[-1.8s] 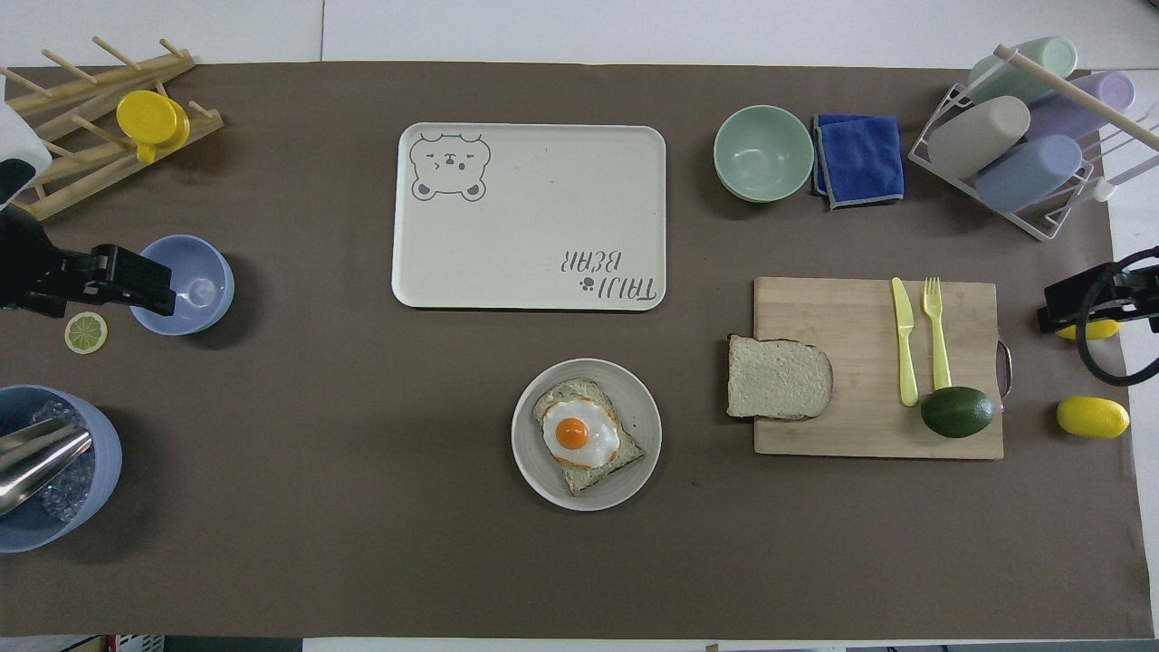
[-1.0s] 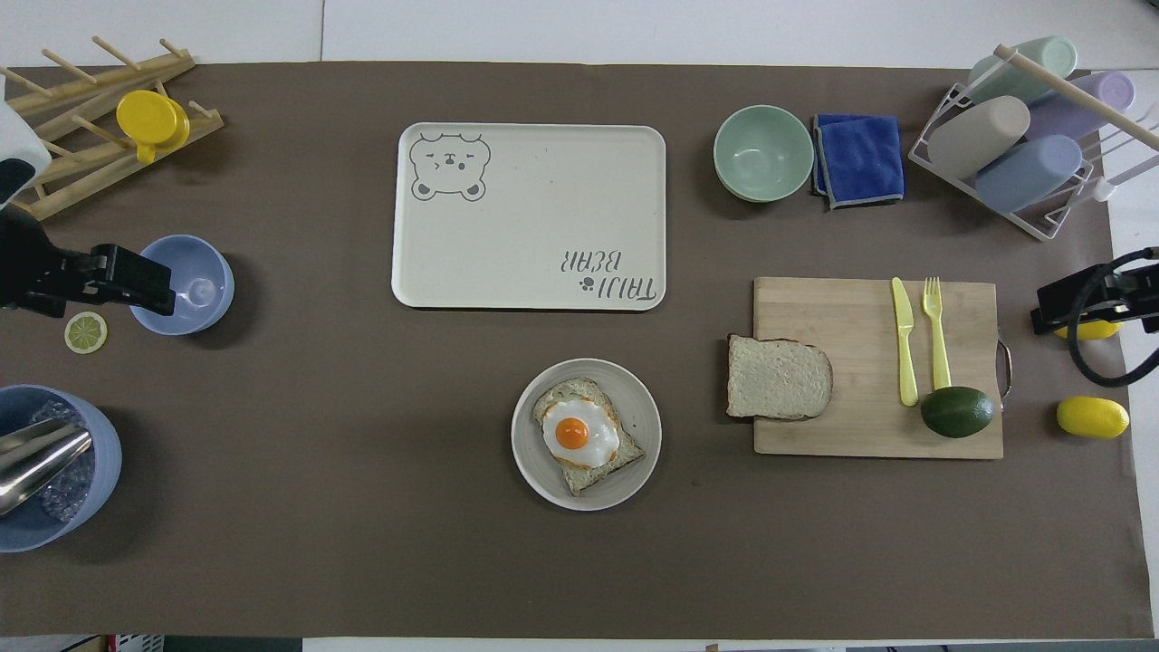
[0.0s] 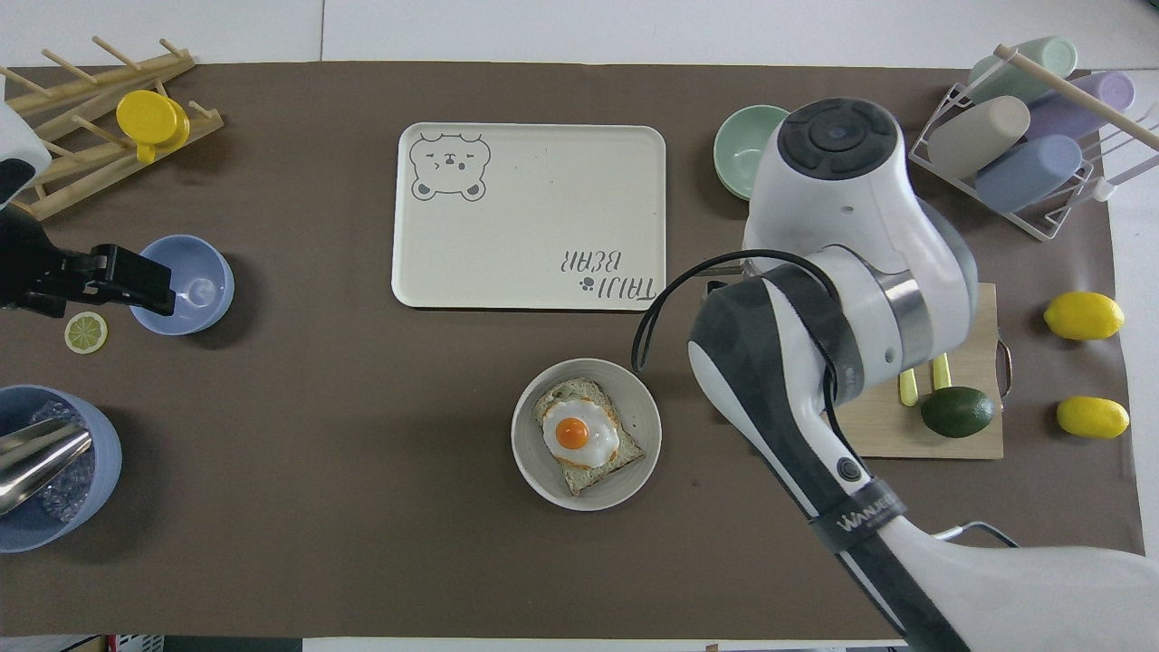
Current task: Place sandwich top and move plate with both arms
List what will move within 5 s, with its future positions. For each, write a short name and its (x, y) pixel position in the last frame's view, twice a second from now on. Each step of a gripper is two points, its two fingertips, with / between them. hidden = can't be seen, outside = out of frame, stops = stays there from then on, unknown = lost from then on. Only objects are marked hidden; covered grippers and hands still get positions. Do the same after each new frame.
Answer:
plain bread slice: hidden (779, 379) (779, 379) (778, 379) (776, 378) hidden (608, 400) (605, 409) (597, 431) hidden hidden
robot's right gripper: (818, 324)/(738, 325) (791, 350)/(721, 350) (780, 365)/(715, 364) (785, 378)/(720, 378) (776, 384)/(733, 384) (724, 382)/(713, 382) (625, 406)/(617, 407) (596, 422)/(588, 423) (583, 447)/(575, 447) (557, 436)/(547, 436) (576, 408)/(524, 406)

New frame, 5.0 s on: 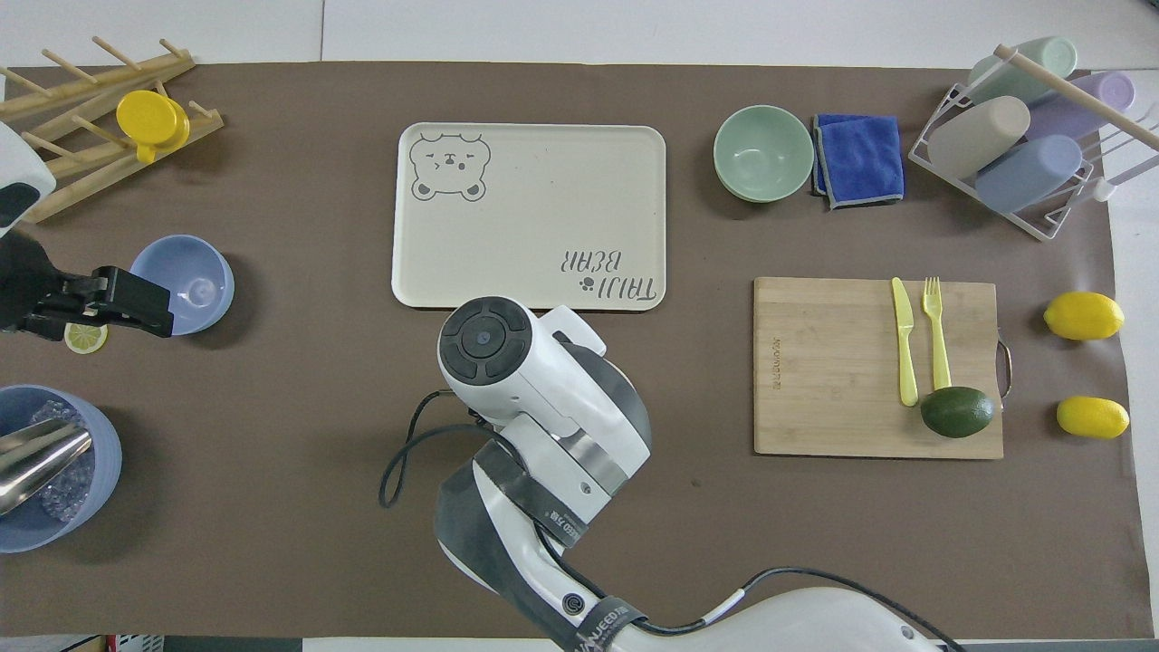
plain bread slice: hidden (581, 420) (581, 420) (581, 420) (581, 420) (581, 420) (581, 420) (581, 420) (581, 420) (579, 413) (574, 390)
round white plate: hidden (569, 426) (569, 426) (569, 426) (569, 426) (569, 426) (569, 426) (569, 426) (569, 426) (565, 421) (557, 400)
bread slice with fried egg: hidden (563, 424) (563, 424) (563, 424) (563, 424) (563, 424) (563, 424) (563, 424) (563, 424) (561, 419) (554, 400)
robot's left gripper: (161, 317)/(57, 323) (275, 326)/(183, 334) (437, 375)/(366, 375) (501, 408)/(441, 408) (512, 420)/(460, 424) (522, 423)/(477, 432) (520, 420)/(486, 428) (509, 415)/(476, 421) (503, 419)/(488, 421) (499, 420)/(497, 421) (487, 400)/(485, 401)
robot's right gripper: (581, 403)/(525, 400) (752, 318)/(668, 307) (979, 319)/(875, 308) (1056, 307)/(952, 299) (1120, 304)/(1014, 297) (1132, 302)/(1028, 299) (1142, 300)/(1037, 296) (1148, 300)/(1043, 297) outside/(1060, 297) (1156, 303)/(1054, 296) (1151, 302)/(1049, 296)

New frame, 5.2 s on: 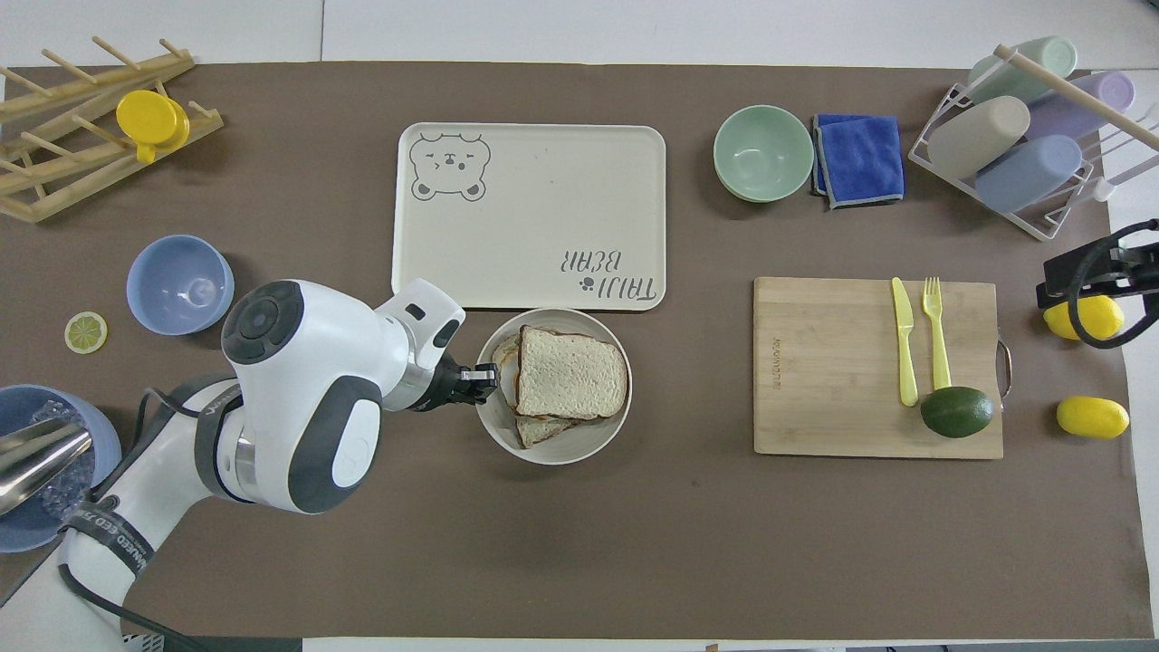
plain bread slice: (570, 375) (534, 243) (537, 196) (535, 187) (533, 199) stops
round white plate: (552, 386) (520, 260) (526, 210) (525, 200) (522, 213) stops
bread slice with fried egg: (549, 386) (515, 263) (522, 215) (520, 207) (519, 217) stops
robot's left gripper: (470, 373)/(467, 374) (442, 285)/(440, 286) (459, 226)/(457, 227) (453, 220)/(451, 221) (455, 226)/(449, 229) (422, 189)/(370, 211) (278, 188)/(199, 211) (162, 245)/(62, 271) (165, 319)/(67, 333) (172, 321)/(74, 331) (165, 312)/(64, 321)

